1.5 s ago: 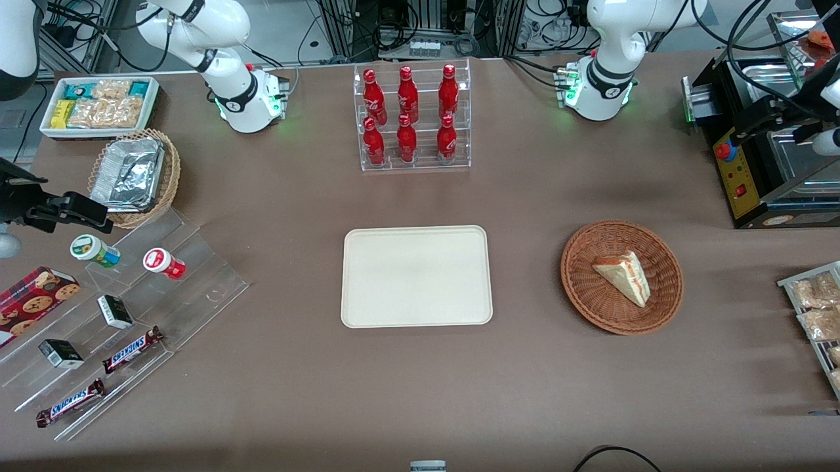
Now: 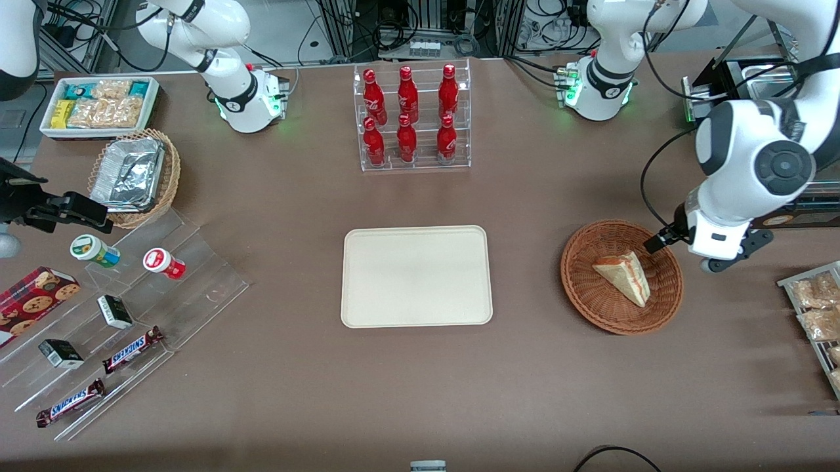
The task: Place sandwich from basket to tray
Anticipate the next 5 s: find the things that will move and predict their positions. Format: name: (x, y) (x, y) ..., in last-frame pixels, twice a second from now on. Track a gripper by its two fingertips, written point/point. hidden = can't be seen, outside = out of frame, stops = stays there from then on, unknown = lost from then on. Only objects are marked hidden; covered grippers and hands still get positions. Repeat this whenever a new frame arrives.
triangular sandwich: (625, 277) (625, 277) (625, 277) (625, 277) (622, 274) (618, 271) (577, 252) (490, 262) (419, 270) (410, 270) (407, 270)
gripper: (651, 247)/(684, 226) (638, 264)/(663, 239) (619, 269)/(643, 246) (612, 273)/(636, 251) (618, 276)/(633, 259) (619, 267)/(625, 261) (577, 237)/(582, 234) (482, 239)/(488, 237) (413, 251)/(419, 250) (408, 255)/(413, 255) (405, 255)/(410, 255)

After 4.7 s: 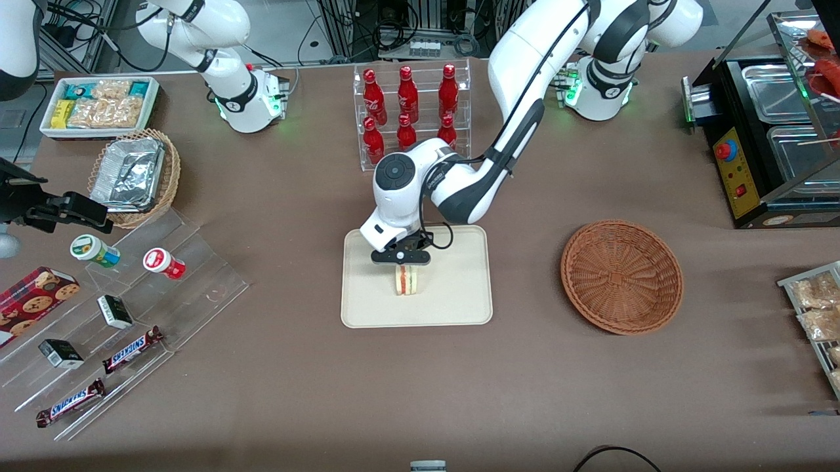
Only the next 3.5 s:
gripper: (404, 254)/(409, 254) (406, 256)/(411, 256) (404, 258)/(415, 257) (394, 248)/(431, 241) (462, 230)/(503, 210) (577, 187)/(627, 166) (682, 151)/(741, 140) (747, 135)/(808, 128)

